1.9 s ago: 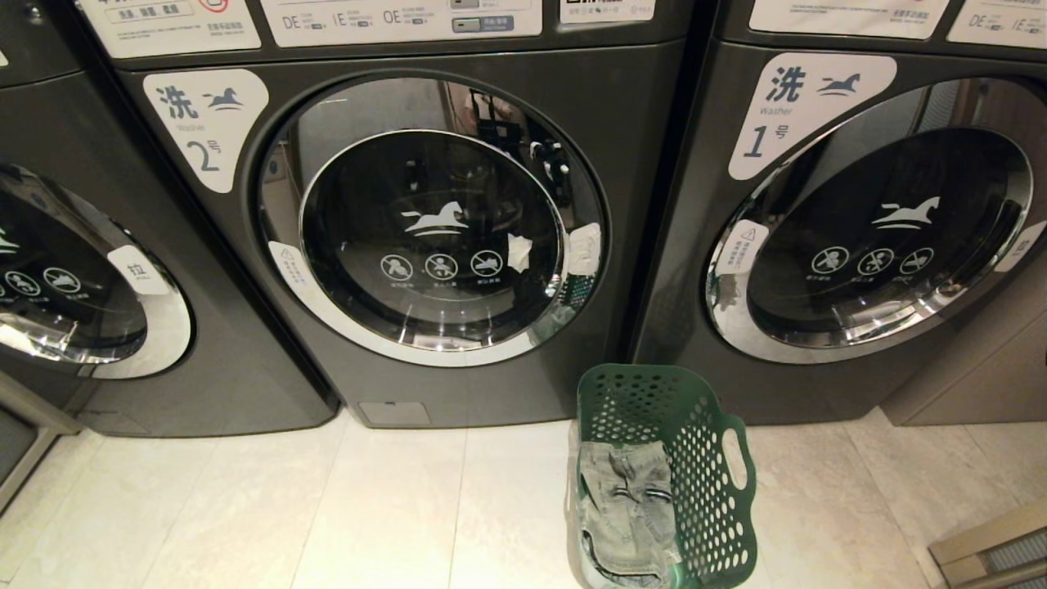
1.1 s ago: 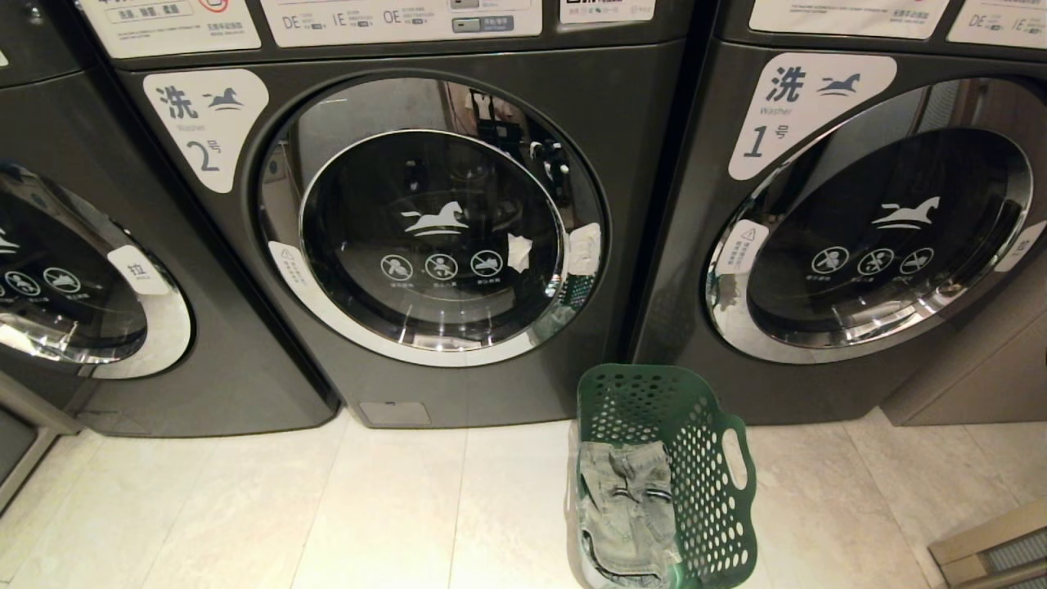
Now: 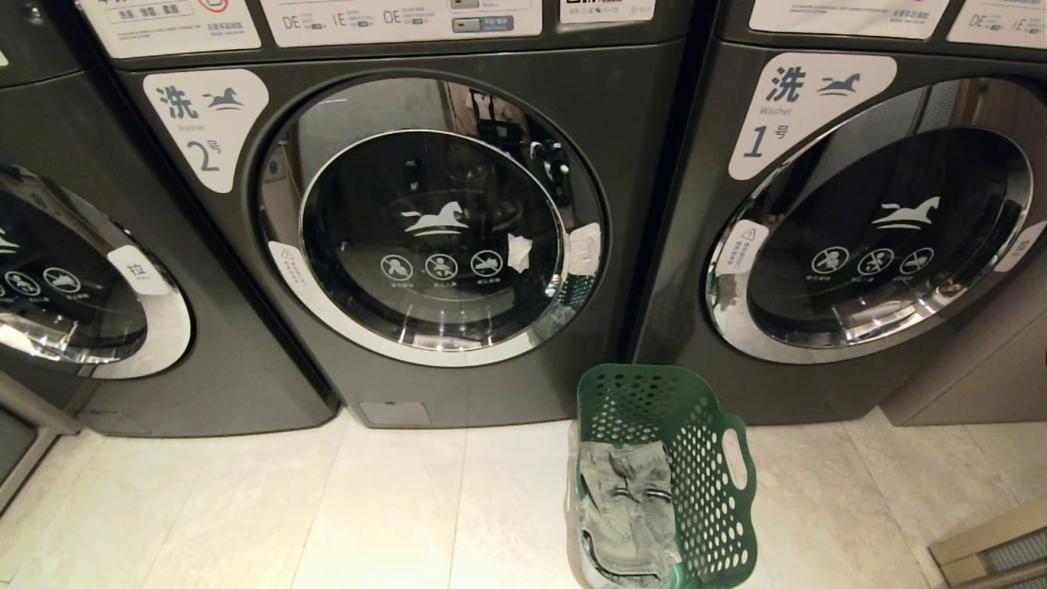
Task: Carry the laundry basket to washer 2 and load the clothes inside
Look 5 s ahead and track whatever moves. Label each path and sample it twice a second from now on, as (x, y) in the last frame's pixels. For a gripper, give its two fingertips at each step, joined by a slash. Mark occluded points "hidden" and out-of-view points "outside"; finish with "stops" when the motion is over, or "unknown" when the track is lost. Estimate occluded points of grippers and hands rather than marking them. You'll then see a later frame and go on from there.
round glass washer door: (434, 223) (434, 223) (434, 223) (438, 238) (443, 254) (447, 265) (447, 265) (447, 265) (441, 266) (429, 267) (379, 267)

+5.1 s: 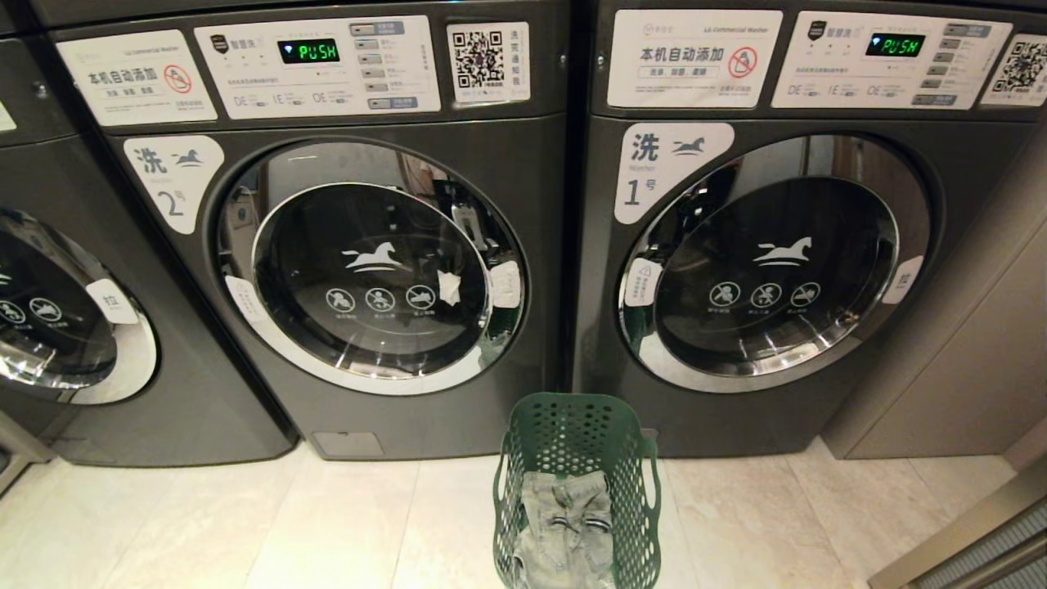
round glass washer door: (371, 267) (328, 268) (328, 267) (331, 266) (334, 265) (316, 241) (287, 202) (267, 178) (255, 164) stops
robot's left gripper: outside outside outside outside outside outside outside outside outside (22, 368)/(25, 368) (244, 346)/(284, 347)

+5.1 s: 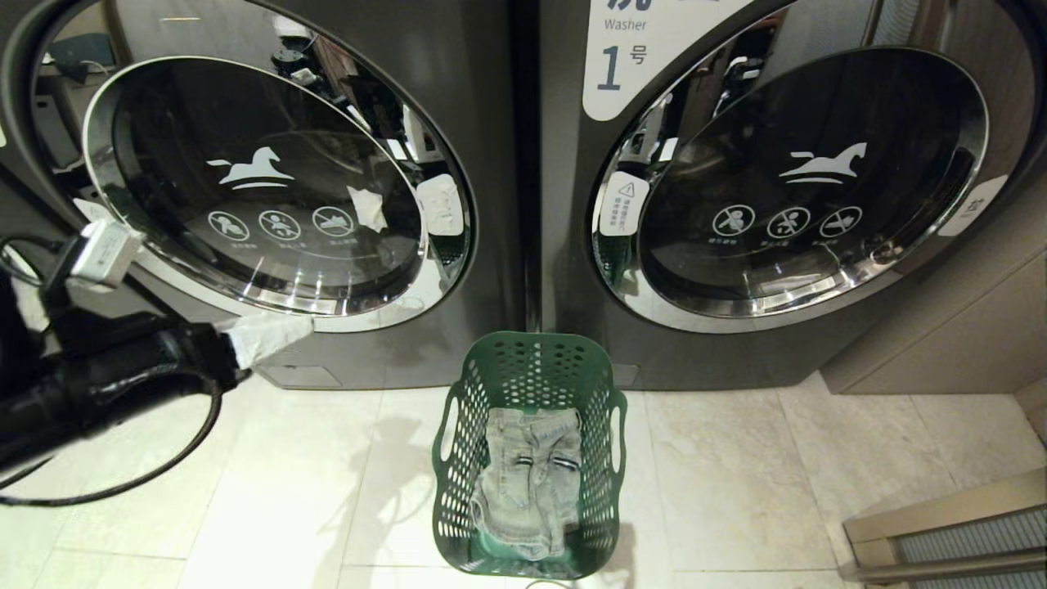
robot's left gripper: (269, 320)/(311, 323) (330, 270)/(367, 290) (378, 248)/(413, 277) (383, 240)/(420, 268) (400, 222)/(438, 247) (410, 216)/(448, 239) (423, 208)/(461, 230) (431, 207)/(469, 229) (444, 208)/(477, 231) (447, 208)/(478, 231) (461, 212)/(486, 240)

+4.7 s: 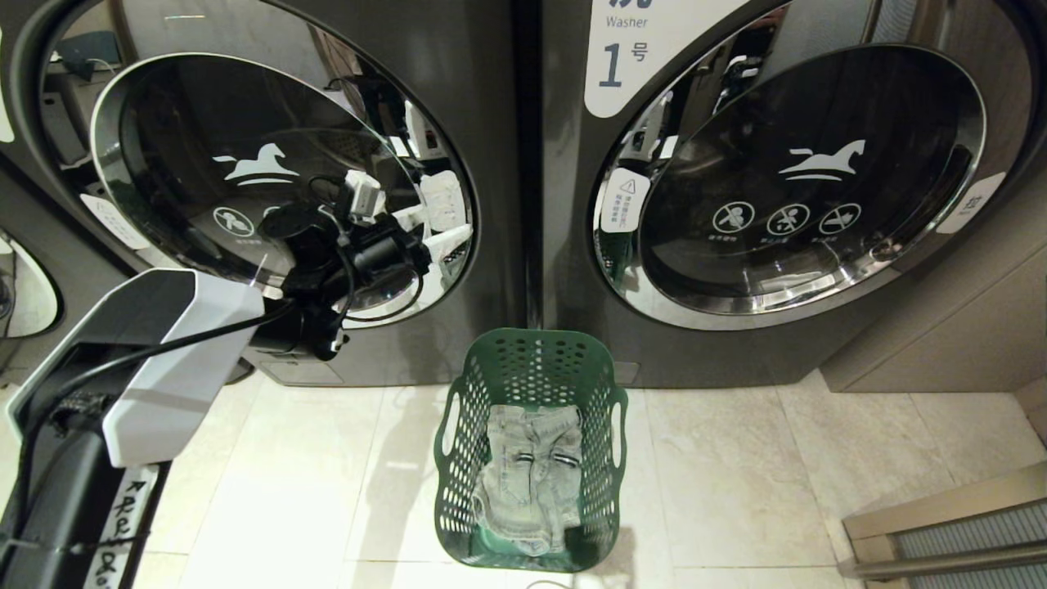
round glass washer door: (259, 155) (259, 154) (257, 154) (253, 154) (252, 155) (250, 158) (249, 160) (249, 165) (247, 168) stops
robot's left gripper: (451, 210)/(479, 235) (467, 211)/(491, 241) (475, 211)/(499, 242) (481, 214)/(500, 249) (484, 214)/(500, 252) (489, 220)/(500, 264) (490, 219)/(499, 265) (485, 223)/(492, 270) (482, 219)/(491, 265) (437, 214)/(447, 257) (408, 219)/(420, 258)

